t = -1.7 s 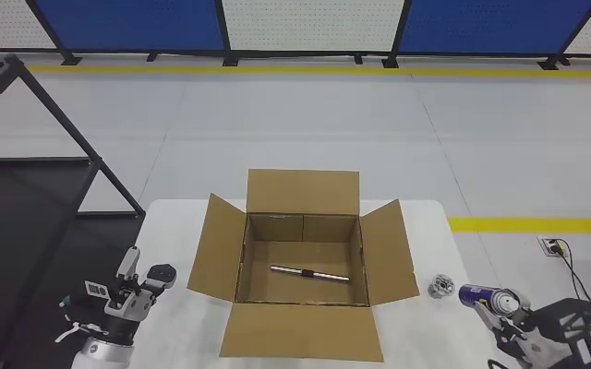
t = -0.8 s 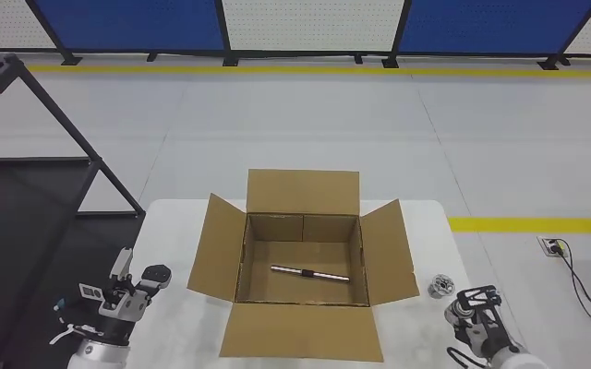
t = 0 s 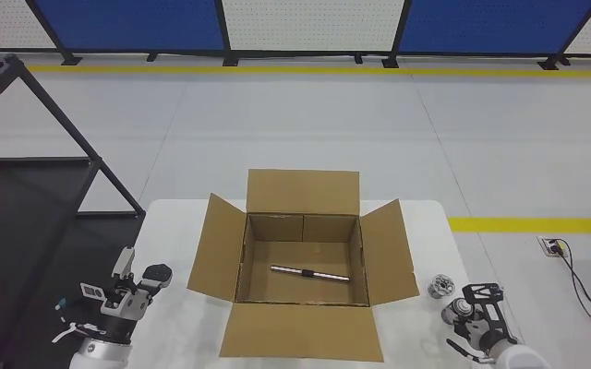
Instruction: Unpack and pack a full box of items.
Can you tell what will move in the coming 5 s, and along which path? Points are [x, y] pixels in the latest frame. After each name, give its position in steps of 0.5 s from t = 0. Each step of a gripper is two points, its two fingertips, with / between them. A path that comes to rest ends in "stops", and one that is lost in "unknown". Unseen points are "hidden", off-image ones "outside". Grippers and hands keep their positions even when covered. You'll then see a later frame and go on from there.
robot's left gripper: [164, 268]/[126, 248] [164, 268]/[126, 248] [162, 268]/[122, 249] [161, 280]/[118, 264] [163, 282]/[122, 266] [161, 289]/[119, 274] [154, 292]/[106, 277] [159, 290]/[112, 273] [159, 292]/[111, 275] [162, 293]/[117, 277] [163, 295]/[118, 279]
robot's right gripper: [446, 310]/[467, 308] [440, 311]/[495, 309] [442, 283]/[513, 254] [343, 274]/[399, 216] [343, 274]/[398, 215] [281, 279]/[312, 213] [275, 266]/[304, 210] [273, 275]/[301, 221] [285, 284]/[304, 236] [289, 293]/[309, 249] [295, 285]/[305, 265]

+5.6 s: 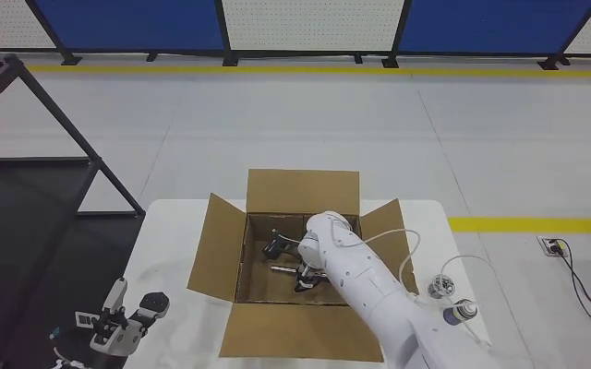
metal rod with black band: [309, 273] [309, 277] [308, 279] [307, 278] [298, 252] [282, 225] [287, 234] [289, 238] [300, 230] [384, 234] [456, 277]
robot's left gripper: [162, 296]/[118, 281] [161, 298]/[117, 282] [160, 300]/[115, 285] [159, 301]/[115, 287] [163, 298]/[121, 283] [168, 296]/[129, 279] [171, 297]/[133, 280] [175, 299]/[139, 281] [178, 302]/[145, 282] [187, 295]/[159, 273] [201, 288]/[179, 264]
robot's right gripper: [298, 284]/[308, 267] [301, 287]/[311, 271] [303, 289]/[310, 277] [301, 279]/[304, 276] [288, 251]/[290, 248] [270, 224]/[272, 220] [276, 234]/[277, 229] [288, 244]/[290, 239] [290, 235]/[292, 230] [371, 239]/[375, 233] [459, 278]/[462, 274]

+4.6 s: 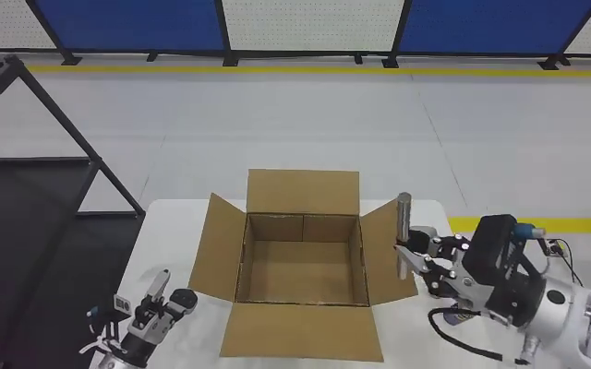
metal rod with black band: [404, 236] [469, 287] [469, 292] [467, 318] [449, 323] [432, 329] [421, 332] stops
robot's left gripper: [190, 294]/[163, 271] [199, 286]/[176, 262] [193, 284]/[166, 261] [177, 278]/[141, 256] [181, 277]/[138, 255] [175, 278]/[128, 256] [171, 281]/[123, 260] [170, 280]/[121, 259] [169, 279]/[119, 259] [167, 279]/[117, 259] [172, 281]/[124, 260]
robot's right gripper: [393, 243]/[397, 237] [461, 289]/[465, 285] [461, 289]/[465, 285] [464, 329]/[468, 327] [456, 358]/[460, 355] [434, 352]/[438, 350] [417, 340]/[422, 338] [417, 334]/[421, 333] [406, 335]/[431, 331] [407, 338]/[452, 331] [429, 345]/[477, 328]

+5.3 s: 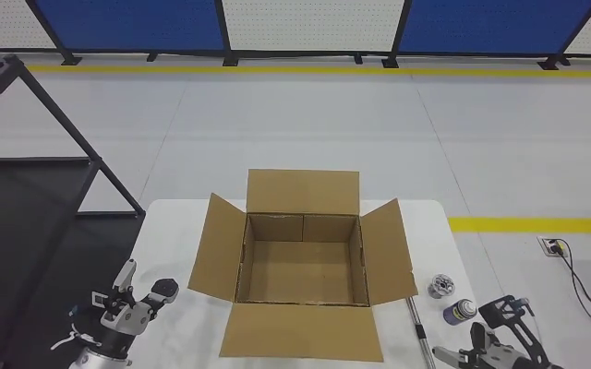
metal rod with black band: [421, 333] [421, 333] [421, 333] [421, 333] [421, 333] [421, 333] [421, 333] [422, 334] [422, 334] [448, 332] [451, 324]
robot's left gripper: [173, 283]/[128, 261] [169, 280]/[117, 260] [170, 279]/[114, 261] [167, 279]/[109, 260] stops
robot's right gripper: [432, 353]/[476, 332] [425, 360]/[464, 331] [412, 361]/[445, 327] [399, 348]/[441, 321] [396, 339]/[437, 315] [394, 342]/[440, 323] [409, 329]/[427, 326] [410, 331]/[427, 328] [418, 329]/[419, 329] [446, 337]/[448, 337] [451, 327]/[452, 326]

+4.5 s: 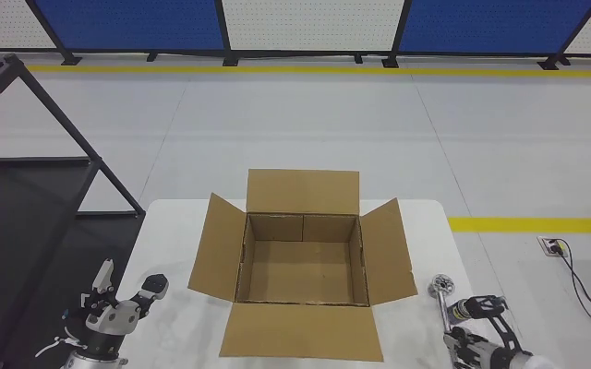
metal rod with black band: [448, 332] [451, 324] [451, 322] [400, 291] [341, 272] [310, 278] [291, 243] [301, 248] [306, 253] [308, 257] [310, 260]
robot's right gripper: [446, 337]/[448, 337] [451, 327]/[452, 326] [447, 321]/[449, 320] [406, 291]/[408, 289] [309, 275]/[310, 273] [308, 277]/[308, 275] [286, 243]/[286, 241] [301, 250]/[302, 248] [306, 253]/[307, 251] [305, 258]/[305, 256] [306, 261]/[306, 260]

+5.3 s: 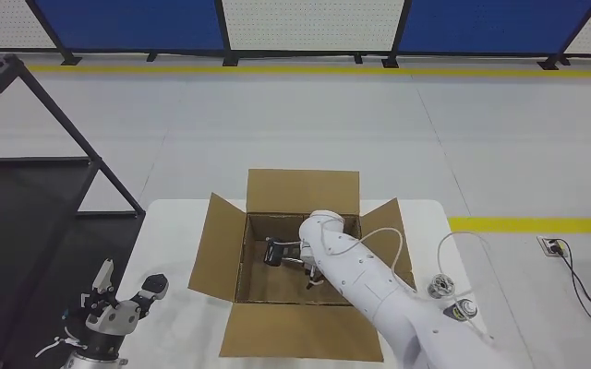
robot's right gripper: [308, 265]/[308, 264] [305, 274]/[309, 257] [298, 252]/[303, 228] [290, 237]/[295, 212] [289, 253]/[294, 213] [301, 270]/[323, 209] [309, 266]/[336, 207] [309, 266]/[336, 207] [313, 268]/[344, 203] [341, 266]/[381, 198] [350, 259]/[396, 193]

